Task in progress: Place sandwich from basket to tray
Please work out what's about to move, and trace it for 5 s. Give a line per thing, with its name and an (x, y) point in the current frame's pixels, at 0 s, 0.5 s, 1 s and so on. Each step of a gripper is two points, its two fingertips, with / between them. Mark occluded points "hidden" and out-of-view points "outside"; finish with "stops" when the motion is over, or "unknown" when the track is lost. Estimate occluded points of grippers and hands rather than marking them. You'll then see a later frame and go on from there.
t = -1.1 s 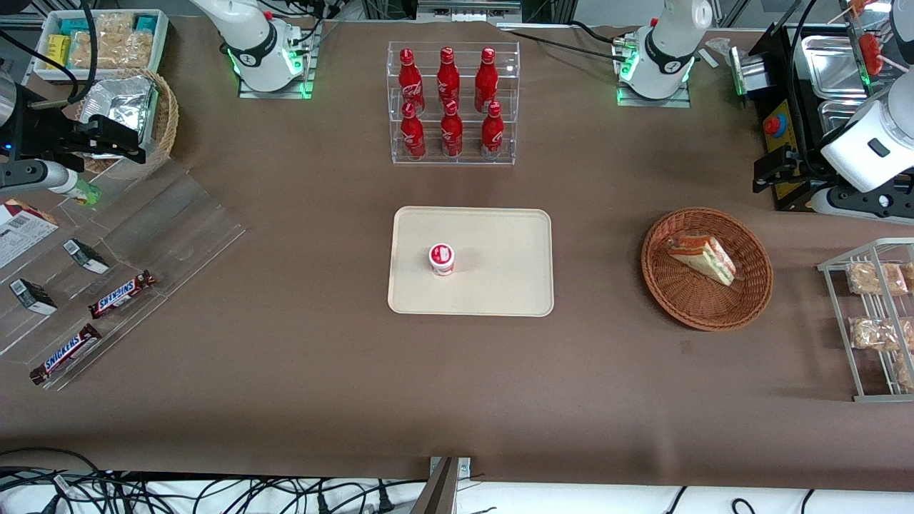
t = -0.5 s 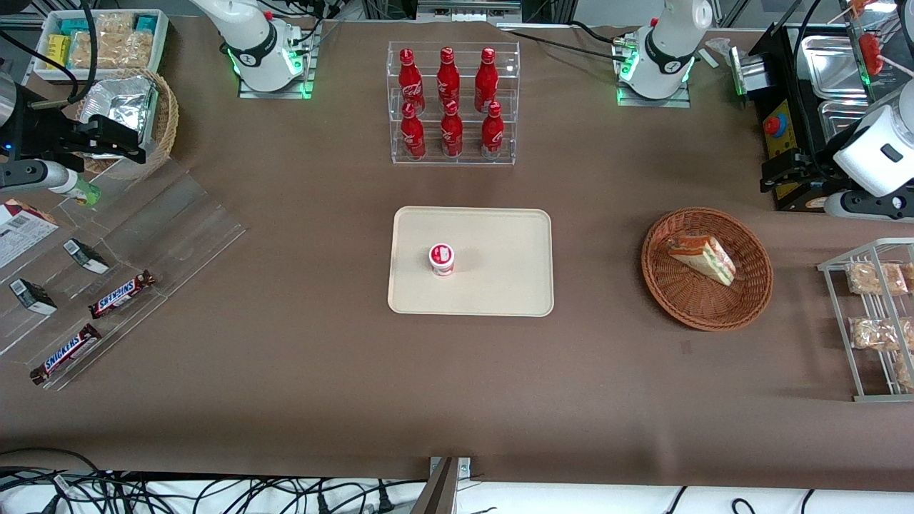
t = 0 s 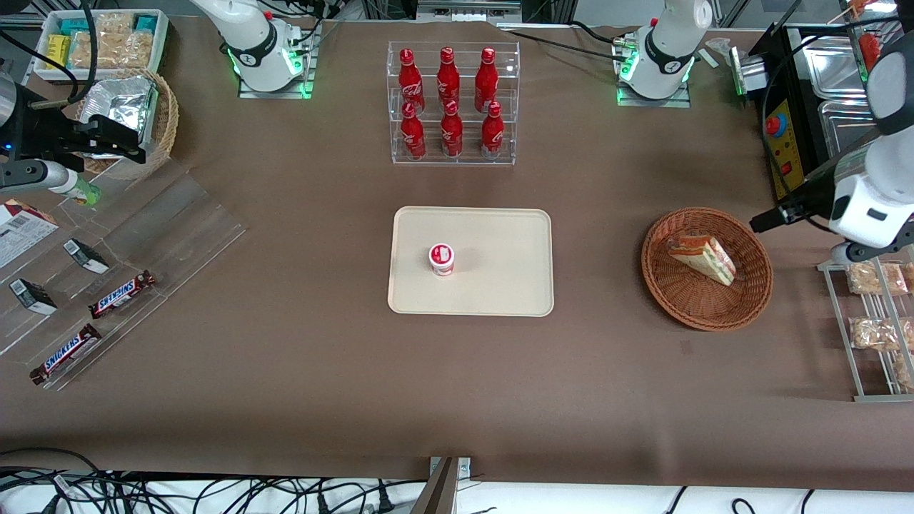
wrapped triangular sandwich: (704, 257) (704, 257) (704, 257) (704, 257) (704, 257) (705, 258) (713, 259) (700, 257) (636, 249) (569, 243) (523, 247)
gripper: (756, 225)/(802, 208) (735, 252)/(767, 222) (711, 259)/(735, 230) (701, 265)/(719, 237) (694, 266)/(714, 239) (697, 260)/(706, 248) (708, 257)/(713, 251) (721, 246)/(729, 240) (650, 236)/(660, 233) (551, 222)/(561, 223) (522, 232)/(531, 233)

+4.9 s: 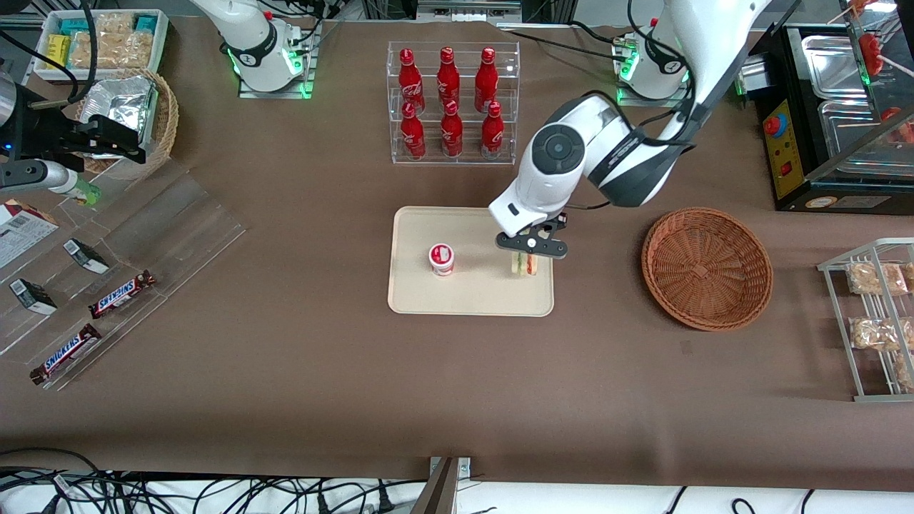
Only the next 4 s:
gripper: (522, 229)/(531, 230) (514, 239)/(522, 240) (514, 240)/(521, 242) (503, 253)/(534, 253) (543, 274)/(588, 262) (609, 256)/(657, 234) (673, 253)/(723, 234) (735, 233)/(792, 221) (761, 215)/(822, 217)

